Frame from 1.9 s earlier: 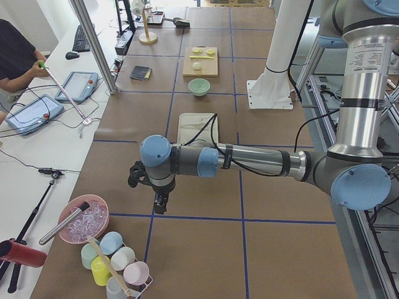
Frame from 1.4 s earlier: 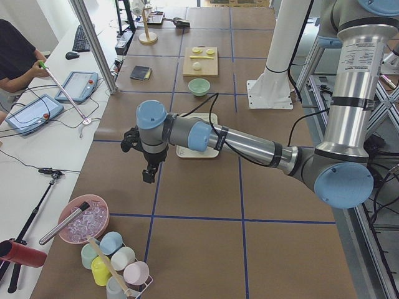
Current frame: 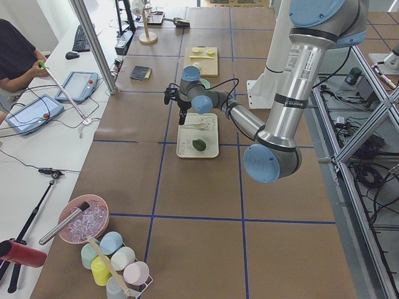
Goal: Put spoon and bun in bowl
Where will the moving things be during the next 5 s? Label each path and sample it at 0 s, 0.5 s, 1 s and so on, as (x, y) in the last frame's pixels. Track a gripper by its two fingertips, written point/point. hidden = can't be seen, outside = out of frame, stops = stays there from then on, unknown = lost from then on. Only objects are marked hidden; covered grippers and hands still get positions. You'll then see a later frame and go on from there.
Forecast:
white spoon: (196, 126) (196, 126) (196, 126) (196, 126) (196, 122) (194, 109) (193, 99) (193, 91) (193, 89) stops
robot's left gripper: (181, 124)/(183, 112) (187, 128)/(188, 117) (189, 130)/(191, 120) (190, 129)/(190, 123) (190, 126)/(190, 124) (191, 115)/(192, 113) (190, 96)/(190, 93) (190, 89)/(189, 87) (191, 85)/(190, 83) (191, 85)/(191, 82) (193, 86)/(190, 76)
robot's right gripper: outside (186, 0)/outside (186, 2)/outside (187, 3)/outside (187, 3)/outside (186, 9)/(188, 5) (185, 27)/(187, 23) (188, 45)/(190, 40) (191, 54)/(193, 49) (193, 59)/(195, 53) (194, 64)/(196, 57)

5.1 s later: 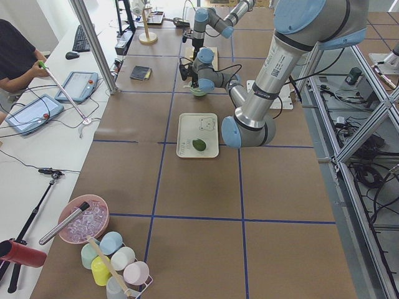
round white bun: hidden hidden hidden hidden (195, 69) (199, 81) (202, 85) stops
robot's left gripper: (192, 86)/(189, 74) (189, 86)/(185, 72) (181, 89)/(178, 75) (171, 107)/(170, 92) (162, 131)/(165, 116) (154, 147)/(161, 132) (148, 162)/(156, 146) (149, 182)/(157, 165) (148, 200)/(158, 182) (156, 211)/(164, 190) (163, 215)/(170, 194)
robot's right gripper: (194, 65)/(196, 58) (195, 66)/(196, 62) (196, 64)/(196, 64) (193, 64)/(193, 64) (191, 71)/(191, 70) (194, 77)/(194, 76) (195, 78)/(195, 73) (190, 72)/(192, 66) (186, 53)/(186, 46) (185, 30)/(184, 24) (189, 14)/(188, 9)

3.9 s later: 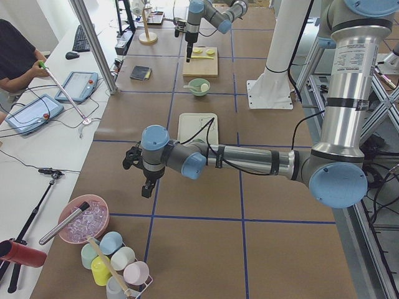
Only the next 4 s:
robot's left gripper: (149, 197)/(158, 179) (153, 210)/(162, 189) (163, 215)/(169, 193) (163, 215)/(170, 193) (164, 215)/(170, 194) (170, 221)/(176, 199) stops
robot's right gripper: (186, 58)/(187, 51) (185, 35)/(185, 29) (188, 16)/(187, 11) (193, 7)/(192, 2) (196, 3)/outside stops

